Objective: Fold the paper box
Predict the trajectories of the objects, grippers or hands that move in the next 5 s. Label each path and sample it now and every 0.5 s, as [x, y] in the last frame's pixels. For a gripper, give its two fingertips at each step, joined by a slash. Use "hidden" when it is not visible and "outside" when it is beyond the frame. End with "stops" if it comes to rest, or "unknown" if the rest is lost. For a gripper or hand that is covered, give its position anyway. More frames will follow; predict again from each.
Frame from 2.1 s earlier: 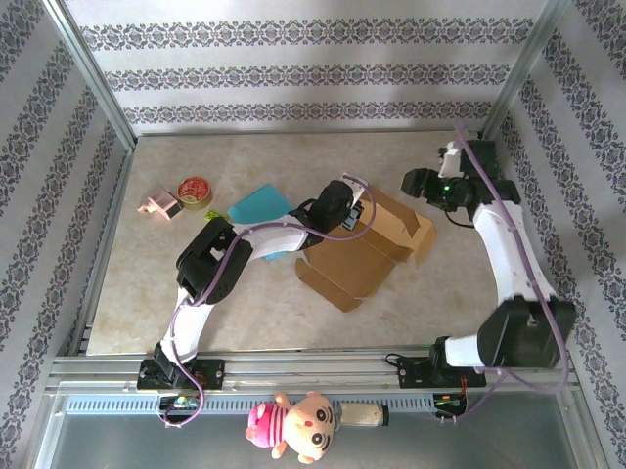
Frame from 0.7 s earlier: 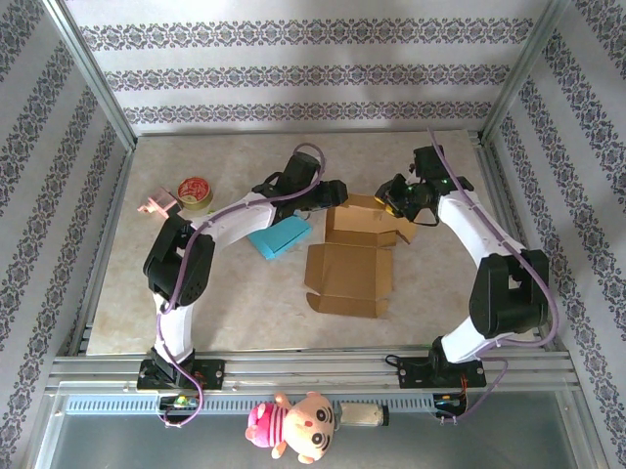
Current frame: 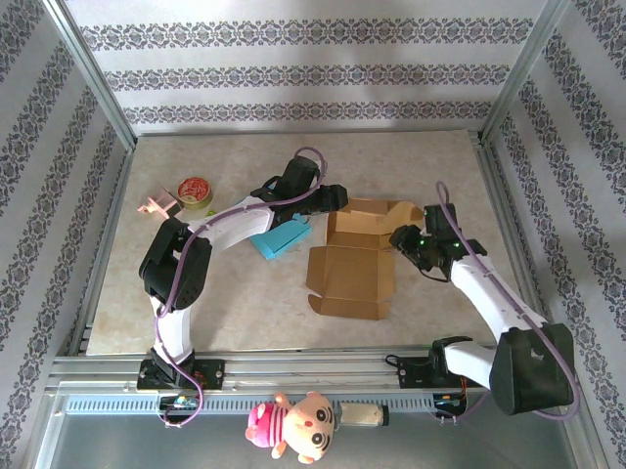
brown cardboard box: [357, 256] [357, 257] [356, 257] [358, 259] [380, 268] [385, 272] [384, 271] [375, 265] [365, 259] [364, 251] [363, 247]
robot's left gripper: [330, 202]/[345, 199] [331, 203]/[346, 200] [331, 202]/[346, 200] [331, 203]/[346, 201] [330, 206]/[345, 204] [330, 204]/[347, 202] [335, 200]/[353, 200] [336, 204]/[357, 219] [328, 198]/[349, 218] [327, 216]/[342, 226] [323, 213]/[335, 220]
robot's right gripper: [394, 240]/[406, 251] [388, 228]/[404, 239] [389, 229]/[398, 235] [364, 231]/[373, 238] [396, 218]/[425, 229] [420, 217]/[453, 220] [432, 224]/[457, 221] [421, 221]/[421, 221] [378, 200]/[378, 200] [373, 196]/[373, 196] [363, 191]/[364, 191]

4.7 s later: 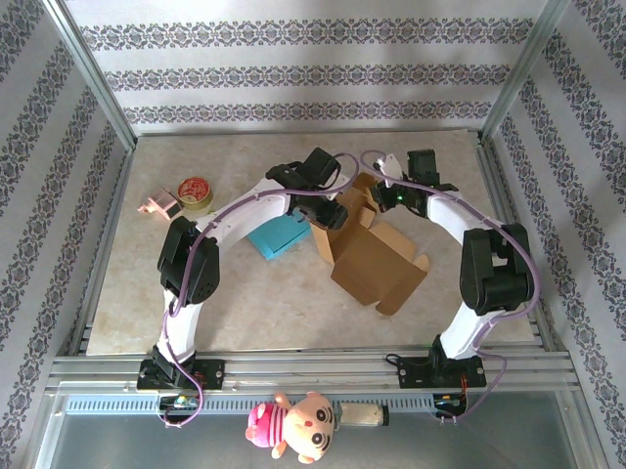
brown cardboard box: [365, 247] [361, 246] [333, 246] [323, 236] [324, 234] [331, 232] [327, 230] [316, 229] [317, 232] [323, 235] [327, 238]
teal flat box: [269, 221] [269, 221] [265, 218] [255, 203] stops
robot's left gripper: [327, 214]/[340, 222] [319, 210]/[330, 218] [305, 181]/[331, 193] [329, 236]/[329, 236] [341, 246]/[341, 246] [348, 241]/[348, 241] [348, 242]/[348, 242] [347, 234]/[347, 234] [338, 245]/[338, 245] [351, 241]/[351, 241] [352, 239]/[352, 239]
robot's right gripper: [371, 191]/[372, 191] [360, 189]/[361, 189] [363, 198]/[363, 198] [369, 195]/[369, 195] [366, 196]/[367, 196] [361, 195]/[364, 196] [366, 196]/[368, 196] [367, 202]/[368, 203] [367, 202]/[369, 203] [359, 205]/[361, 205] [364, 230]/[366, 231]

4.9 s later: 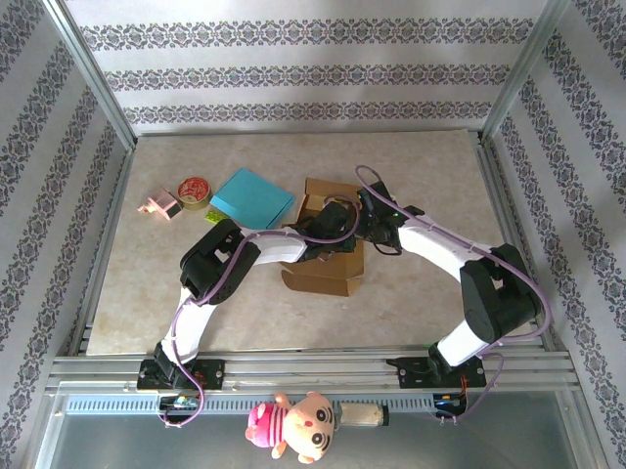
robot's left gripper: [352, 239]/[352, 239] [339, 232]/[348, 232] [322, 250]/[324, 250] [317, 244]/[328, 246] [274, 188]/[290, 181] [277, 217]/[299, 205] [284, 220]/[298, 211] [286, 214]/[298, 206] stops
robot's right gripper: [364, 230]/[366, 230] [365, 231]/[367, 232] [358, 230]/[361, 231] [345, 228]/[347, 228] [344, 226]/[345, 227] [343, 225]/[345, 226] [337, 226]/[343, 228] [339, 204]/[366, 200] [367, 215]/[378, 194] [333, 211]/[337, 189] [328, 194]/[331, 185]

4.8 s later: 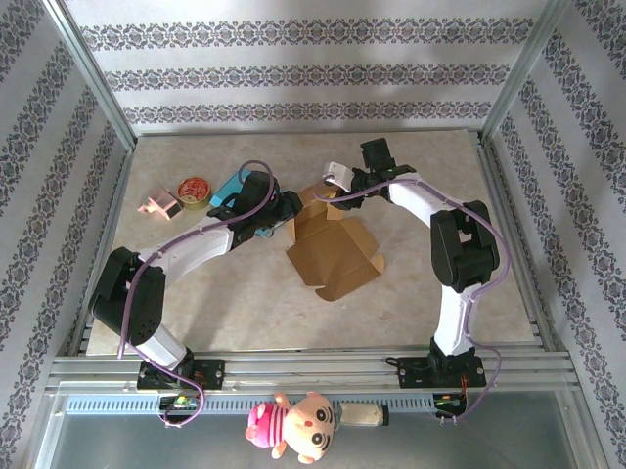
brown cardboard box: [333, 240] [339, 235] [346, 230] [376, 206] [377, 205] [363, 215] [361, 215] [360, 216] [359, 216] [355, 198] [360, 200]
robot's left gripper: [287, 212]/[299, 205] [285, 211]/[297, 203] [274, 205]/[291, 193] [214, 191]/[236, 179] [216, 212]/[239, 200] [239, 212]/[262, 205] [313, 169]/[332, 171] [331, 189]/[341, 188] [331, 183]/[338, 184] [332, 163]/[333, 163] [333, 176]/[333, 176]
robot's right gripper: [330, 201]/[333, 188] [329, 188]/[329, 187] [327, 190]/[327, 189] [356, 148]/[355, 147] [326, 242]/[313, 233] [331, 221]/[324, 200] [409, 179]/[432, 189] [401, 200]/[405, 203] [396, 194]/[396, 194] [390, 180]/[390, 180] [373, 194]/[394, 192]

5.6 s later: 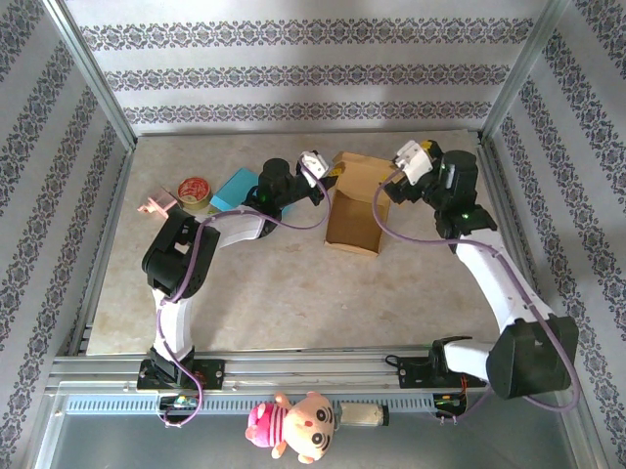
brown cardboard box: [361, 202] [357, 199] [354, 198] [356, 200] [358, 202] [362, 199] [365, 195] [360, 197] [364, 201] [369, 214] [371, 228]
robot's left gripper: [339, 169]/[339, 170] [333, 168]/[339, 176] [327, 162]/[334, 174] [333, 166]/[333, 166] [332, 168]/[332, 168] [332, 168]/[332, 168] [339, 165]/[339, 165] [337, 174]/[337, 174] [335, 192]/[335, 192] [338, 222]/[340, 223] [341, 220]/[350, 224]
robot's right gripper: [385, 175]/[415, 150] [378, 178]/[379, 176] [377, 177]/[377, 176] [371, 185]/[382, 166] [389, 185]/[417, 173] [400, 194]/[405, 192] [393, 190]/[393, 190] [387, 196]/[387, 196] [383, 207]/[389, 208] [371, 227]/[401, 232] [377, 231]/[404, 238]

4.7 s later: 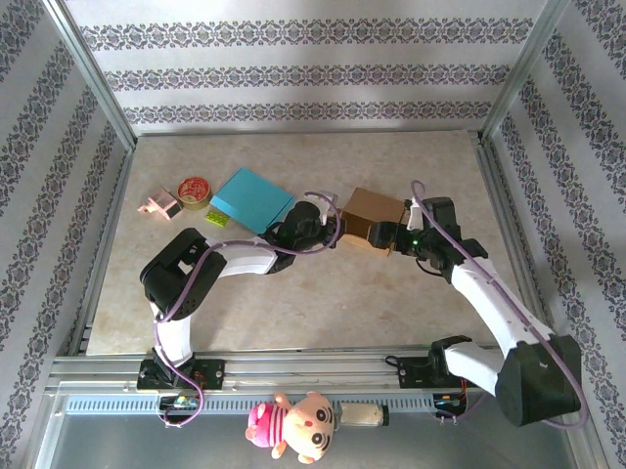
brown cardboard box: [372, 222] [371, 232] [372, 232] [368, 231] [364, 230] [362, 228] [362, 226] [361, 224] [361, 221] [363, 217] [353, 205]
robot's left gripper: [340, 221]/[344, 222] [339, 226]/[348, 229] [327, 213]/[337, 217] [344, 210]/[354, 210] [342, 226]/[351, 225] [312, 211]/[333, 201] [318, 222]/[336, 209] [324, 228]/[339, 212] [329, 225]/[343, 207] [348, 226]/[356, 216] [339, 216]/[346, 205]
robot's right gripper: [372, 233]/[401, 239] [383, 225]/[410, 234] [391, 216]/[419, 233] [389, 248]/[418, 263] [379, 235]/[395, 246] [377, 233]/[384, 238] [381, 229]/[385, 234] [384, 228]/[386, 231] [387, 228]/[388, 229] [388, 226]/[389, 228] [389, 195]/[415, 197]

